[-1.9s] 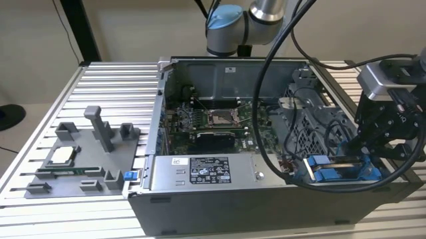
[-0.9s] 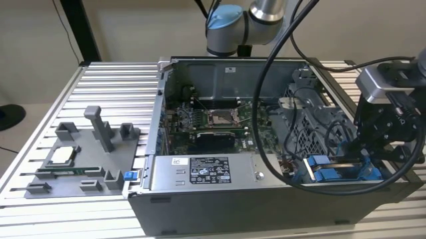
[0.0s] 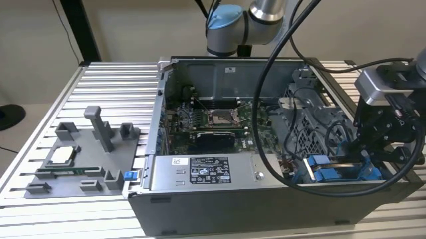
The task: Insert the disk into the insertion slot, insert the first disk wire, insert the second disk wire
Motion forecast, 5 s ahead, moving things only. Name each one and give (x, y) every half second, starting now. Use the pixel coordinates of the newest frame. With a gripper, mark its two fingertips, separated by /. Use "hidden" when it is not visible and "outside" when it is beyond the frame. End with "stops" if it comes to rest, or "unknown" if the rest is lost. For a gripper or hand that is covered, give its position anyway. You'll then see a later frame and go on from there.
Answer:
gripper: (354, 154)/(354, 154) (353, 153)/(353, 153) (353, 153)/(353, 153) (353, 153)/(353, 153) (353, 153)/(353, 153) (353, 153)/(353, 153) (351, 155)/(351, 155) (350, 158)/(350, 158) (344, 135)/(365, 177) (344, 136)/(365, 177) (347, 131)/(369, 173)

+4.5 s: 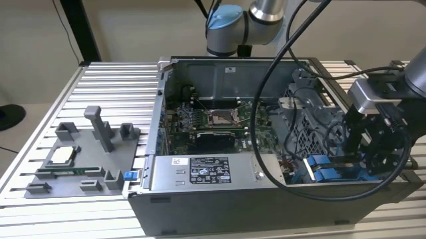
gripper: (344, 136)/(365, 177) (347, 131)/(369, 173) (353, 122)/(377, 165) (358, 115)/(384, 158) (360, 111)/(387, 154) (360, 111)/(387, 154) (360, 111)/(387, 154) (361, 111)/(388, 154) stops

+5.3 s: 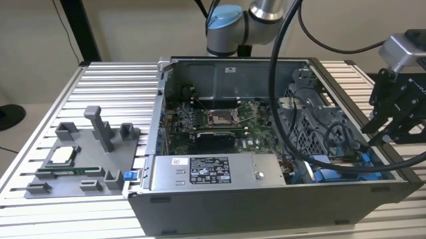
gripper: (363, 114)/(390, 157) (364, 118)/(390, 160) (362, 121)/(388, 163) (362, 121)/(387, 163) (362, 121)/(386, 163) (360, 122)/(383, 164) (358, 122)/(381, 164) (363, 144)/(363, 144) (363, 144)/(363, 144) (364, 142)/(364, 142) (364, 139)/(366, 144)

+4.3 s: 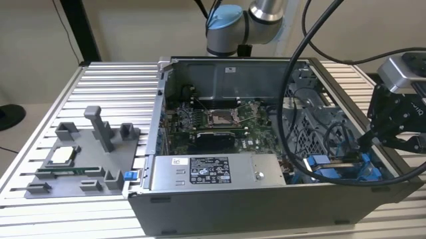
gripper: (364, 143)/(364, 143) (364, 142)/(364, 142) (359, 118)/(381, 160) (360, 117)/(382, 159) (360, 118)/(382, 161) (359, 121)/(382, 163) stops

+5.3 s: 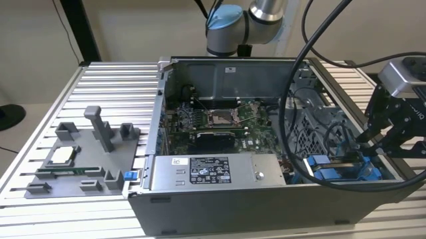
gripper: (359, 124)/(382, 166) (359, 124)/(382, 166) (359, 124)/(382, 166) (359, 124)/(382, 166) (359, 124)/(382, 166) (360, 124)/(382, 166) (360, 124)/(381, 166) (365, 148)/(365, 148) (365, 147)/(365, 147) (367, 143)/(367, 143) (368, 139)/(368, 139)

